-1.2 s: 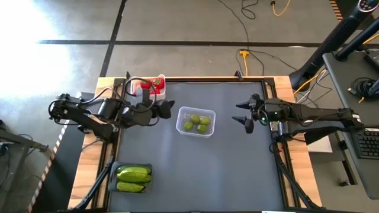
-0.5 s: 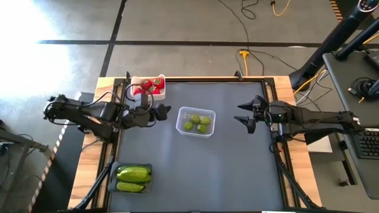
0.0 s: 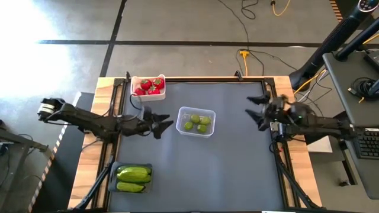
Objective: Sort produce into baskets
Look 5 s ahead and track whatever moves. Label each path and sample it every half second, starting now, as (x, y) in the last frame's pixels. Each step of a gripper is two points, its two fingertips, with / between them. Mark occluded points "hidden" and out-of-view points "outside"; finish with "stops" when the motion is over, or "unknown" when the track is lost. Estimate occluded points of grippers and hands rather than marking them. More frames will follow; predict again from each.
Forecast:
robot's left gripper: (170, 116)/(174, 121) (166, 121)/(166, 129) (153, 118)/(153, 127) (150, 117)/(150, 128) (152, 119)/(153, 130) stops
robot's right gripper: (243, 110)/(244, 99) (249, 106)/(253, 95) (247, 116)/(248, 103) (240, 120)/(241, 108) (237, 124)/(238, 113) stops

